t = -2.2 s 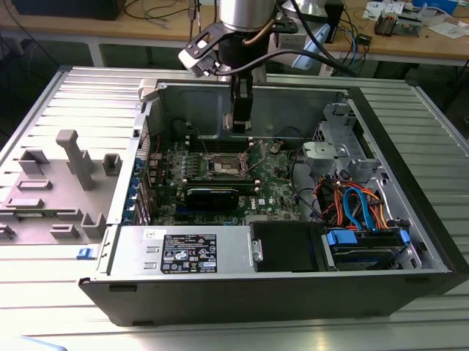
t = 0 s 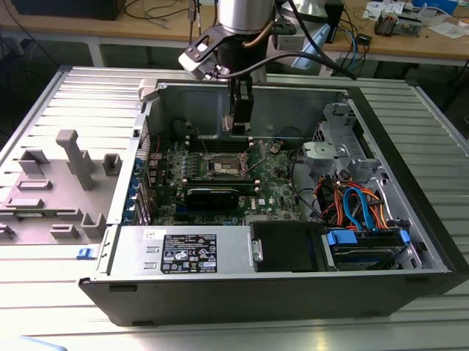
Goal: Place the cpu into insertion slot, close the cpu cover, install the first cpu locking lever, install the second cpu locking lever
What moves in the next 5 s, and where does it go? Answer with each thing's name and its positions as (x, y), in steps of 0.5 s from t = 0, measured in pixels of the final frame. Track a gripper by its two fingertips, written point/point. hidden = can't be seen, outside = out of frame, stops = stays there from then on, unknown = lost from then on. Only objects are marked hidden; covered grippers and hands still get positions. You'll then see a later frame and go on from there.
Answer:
silver cpu chip: (237, 124) (236, 124) (235, 124) (234, 125) (232, 126) (231, 126) (230, 126) (229, 126) (228, 127) stops
gripper: (237, 134)/(235, 119) (237, 135)/(234, 119) (235, 135)/(233, 120) (234, 136)/(232, 121) (234, 136)/(232, 121) (232, 137)/(230, 121) (231, 137)/(229, 122) (230, 137)/(228, 122) (229, 138)/(227, 122) stops

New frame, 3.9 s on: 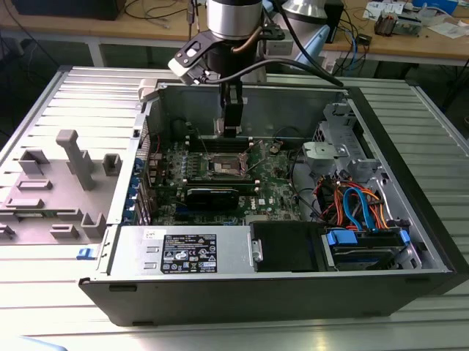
silver cpu chip: (228, 127) (227, 127) (225, 127) (224, 127) (222, 128) (220, 128) (219, 129) (218, 129) (216, 129) stops
gripper: (229, 138)/(227, 122) (228, 138)/(226, 122) (226, 138)/(225, 123) (225, 138)/(224, 123) (223, 139)/(222, 124) (221, 139)/(220, 124) (220, 139)/(219, 124) (219, 140)/(218, 124) (217, 140)/(216, 124) stops

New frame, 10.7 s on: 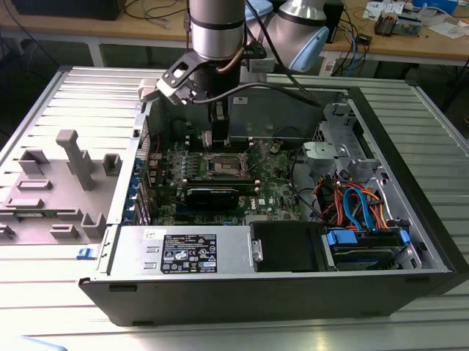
silver cpu chip: (216, 139) (216, 139) (216, 140) (217, 140) (217, 141) (219, 142) (220, 144) (220, 145) (221, 146) stops
gripper: (218, 149)/(215, 134) (218, 150)/(215, 135) (218, 150)/(215, 135) (218, 151)/(215, 135) (218, 151)/(216, 136) (220, 152)/(217, 137) (221, 154)/(218, 139) (221, 155)/(219, 140) stops

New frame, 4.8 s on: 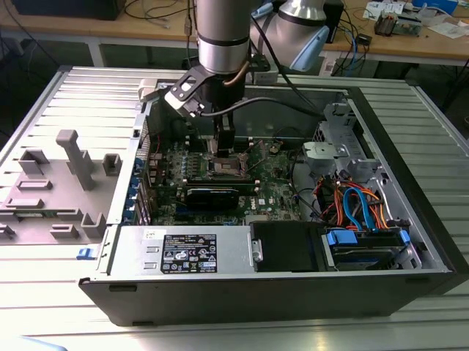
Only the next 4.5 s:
silver cpu chip: (221, 148) (223, 150) (225, 152) (226, 154) (227, 158) (227, 161) (227, 163) stops
gripper: (223, 157)/(220, 142) (224, 158)/(221, 142) (226, 161)/(223, 146) (228, 165)/(225, 150) (227, 167)/(225, 152) (228, 170)/(226, 155) (228, 173)/(226, 158) stops

